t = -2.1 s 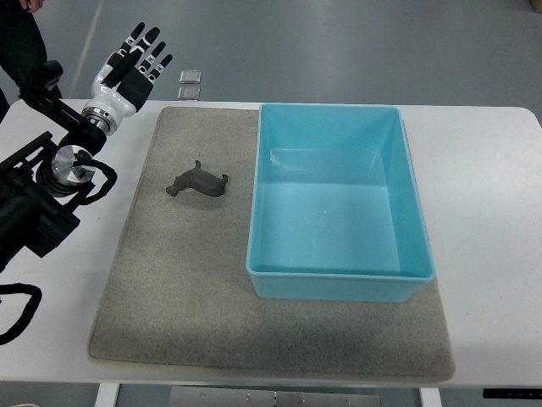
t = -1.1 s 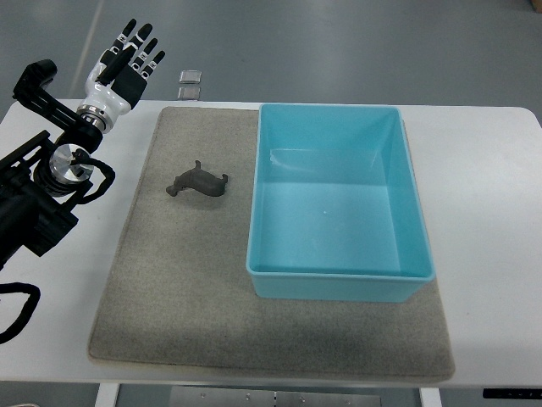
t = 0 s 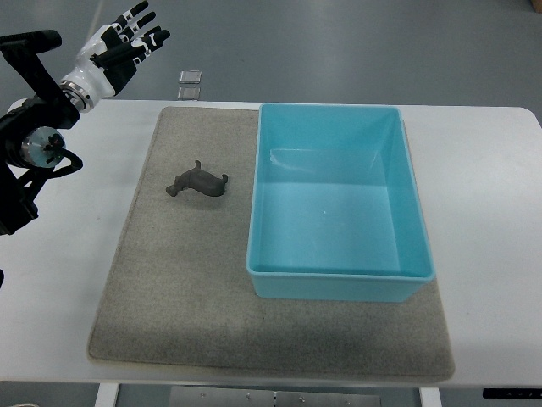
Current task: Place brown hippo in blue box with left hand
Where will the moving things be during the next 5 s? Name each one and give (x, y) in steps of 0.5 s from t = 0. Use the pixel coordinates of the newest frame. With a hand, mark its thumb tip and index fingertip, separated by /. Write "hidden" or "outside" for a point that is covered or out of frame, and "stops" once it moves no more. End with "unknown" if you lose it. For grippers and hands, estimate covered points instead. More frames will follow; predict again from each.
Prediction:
brown toy hippo: (199, 181) (199, 181) (199, 181) (199, 181) (199, 181) (199, 181) (199, 181) (199, 180) (201, 172) (206, 159) (226, 123)
black and white robot hand: (169, 33)/(147, 3) (201, 83)/(196, 32) (222, 149)/(241, 88) (202, 175)/(236, 122) (196, 195)/(240, 149) (190, 200)/(233, 156) (184, 205)/(227, 163) (190, 195)/(223, 166) (194, 184)/(221, 163) (201, 169)/(222, 154) (220, 133)/(241, 117)

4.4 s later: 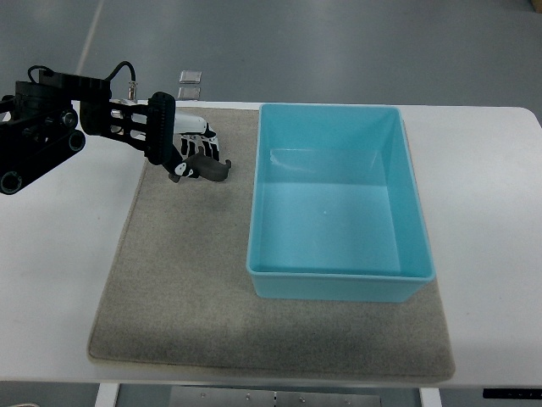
brown toy hippo: (202, 166) (222, 130) (242, 94) (294, 102) (326, 133) (331, 162) (331, 181) (326, 207) stops
black and white robot hand: (197, 176)/(218, 161) (216, 140)/(238, 124) (235, 105)/(257, 86) (284, 113)/(310, 93) (314, 143)/(342, 125) (321, 172)/(348, 155) (319, 176)/(348, 155) (312, 169)/(347, 138) (282, 133)/(314, 70) (256, 110)/(271, 36) (234, 70)/(222, 13)

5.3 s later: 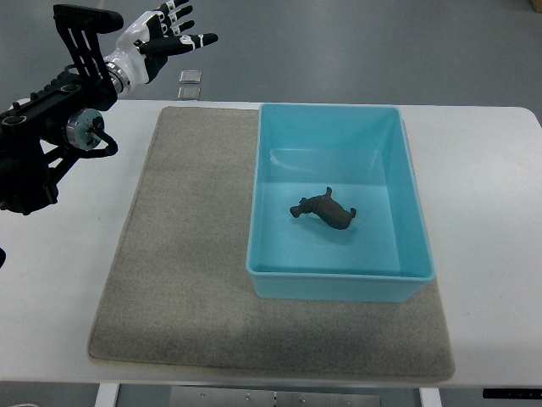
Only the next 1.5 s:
black and white robot hand: (217, 37)/(189, 0) (182, 30)/(156, 19) (173, 27)/(153, 19) (166, 24)/(151, 18)

